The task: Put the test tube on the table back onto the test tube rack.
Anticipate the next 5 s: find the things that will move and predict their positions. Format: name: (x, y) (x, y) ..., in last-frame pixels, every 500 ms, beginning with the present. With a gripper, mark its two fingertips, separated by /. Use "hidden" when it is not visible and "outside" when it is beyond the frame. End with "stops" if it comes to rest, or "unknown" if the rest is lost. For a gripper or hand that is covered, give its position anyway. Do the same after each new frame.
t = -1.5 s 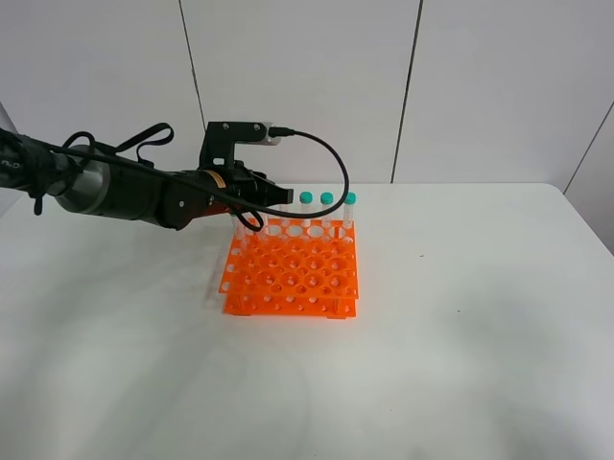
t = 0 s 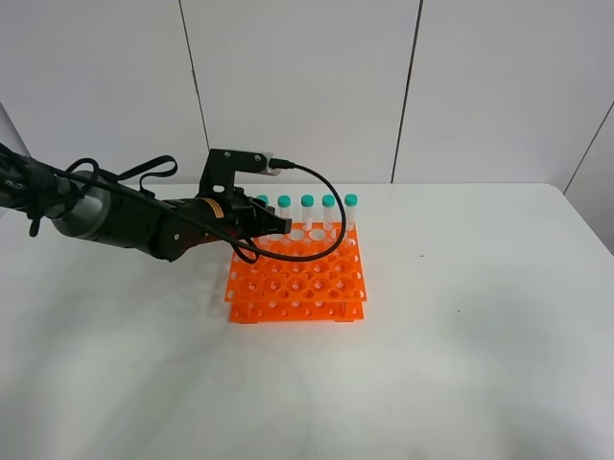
black robot gripper: (254, 211)/(266, 212) (256, 210)/(268, 212) (258, 214)/(269, 216) (258, 216)/(270, 218) (256, 193)/(275, 197) (223, 140)/(249, 148) (103, 125)/(133, 137) (59, 134)/(91, 149) outside outside outside

